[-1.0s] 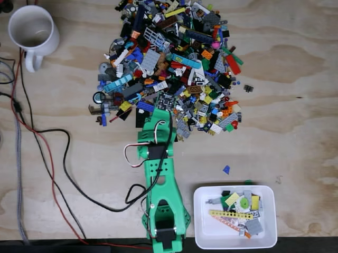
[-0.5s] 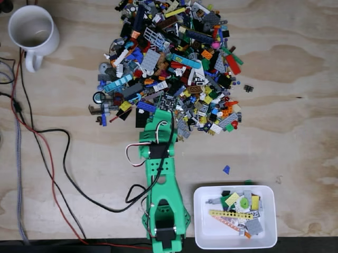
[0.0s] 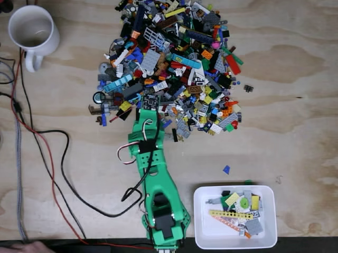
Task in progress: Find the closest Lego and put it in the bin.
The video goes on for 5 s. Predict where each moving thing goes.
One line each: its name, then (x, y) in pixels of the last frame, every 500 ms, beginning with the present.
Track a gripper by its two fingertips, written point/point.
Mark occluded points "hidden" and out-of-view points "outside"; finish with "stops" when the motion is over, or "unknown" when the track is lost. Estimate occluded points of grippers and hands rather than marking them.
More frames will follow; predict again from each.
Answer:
gripper: (144, 126)/(149, 127) (143, 128)/(156, 130) (144, 127)/(158, 129) (145, 127)/(156, 128) (142, 128)/(148, 129) (144, 122)/(150, 124) (143, 122)/(156, 127) (152, 126)/(168, 129) (150, 128)/(165, 127) (146, 128)/(157, 127) (146, 128)/(156, 127)

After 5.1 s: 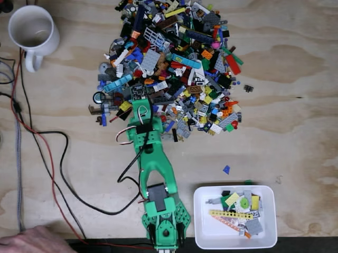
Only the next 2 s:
gripper: (146, 128)/(156, 128) (150, 120)/(160, 122) (191, 129)/(199, 136) (222, 172)/(226, 183) (223, 211)/(224, 224)

